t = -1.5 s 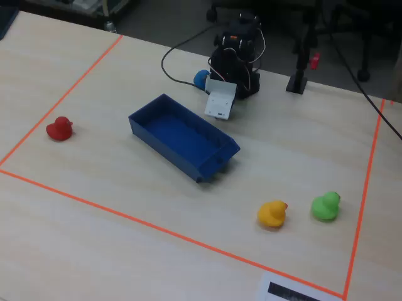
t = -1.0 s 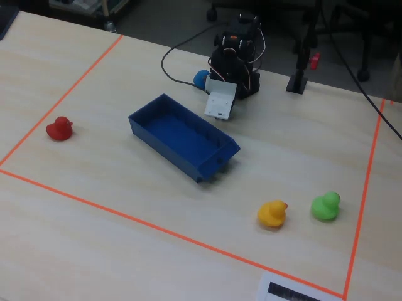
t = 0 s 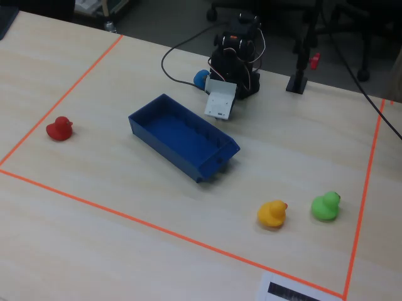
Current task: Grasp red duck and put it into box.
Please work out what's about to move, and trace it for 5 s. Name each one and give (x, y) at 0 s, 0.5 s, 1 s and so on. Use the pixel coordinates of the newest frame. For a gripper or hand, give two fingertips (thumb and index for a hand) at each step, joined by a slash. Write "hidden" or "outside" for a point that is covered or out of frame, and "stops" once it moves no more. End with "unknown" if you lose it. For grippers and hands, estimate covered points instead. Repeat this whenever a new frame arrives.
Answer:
human hand: outside outside outside outside outside outside outside outside outside (401, 149)/(401, 164) (401, 159)/(399, 175)
gripper: (218, 119)/(219, 119) (218, 119)/(219, 119) (218, 119)/(220, 119) (216, 119)/(217, 119) (215, 102)/(215, 102) (188, 70)/(188, 70) (96, 58)/(97, 59) (64, 72)/(67, 75) (51, 90)/(51, 97) (50, 105)/(51, 114) (53, 112)/(54, 123)

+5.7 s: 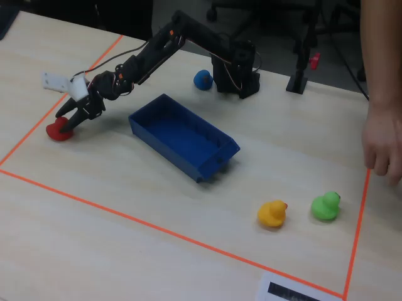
red rubber duck: (60, 129) (60, 129) (60, 128) (67, 112) (95, 102) (137, 97) (179, 93) (177, 110) (175, 127) (180, 133) (180, 133)
gripper: (53, 119)/(55, 130) (53, 124)/(55, 135) (53, 125)/(54, 128) (56, 114)/(56, 116) (84, 94)/(84, 96) (142, 87)/(144, 89) (172, 95)/(174, 97) (169, 113)/(171, 115) (166, 120)/(172, 125) (155, 117)/(162, 124) (201, 111)/(201, 111)

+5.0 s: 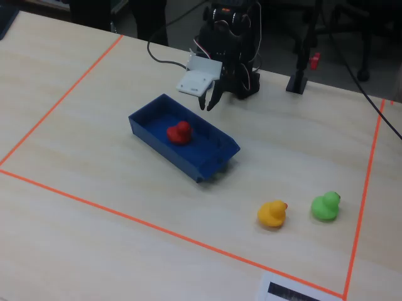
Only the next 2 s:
gripper: (201, 111)/(201, 111) (218, 123)/(218, 123) (220, 120)/(220, 120) stops

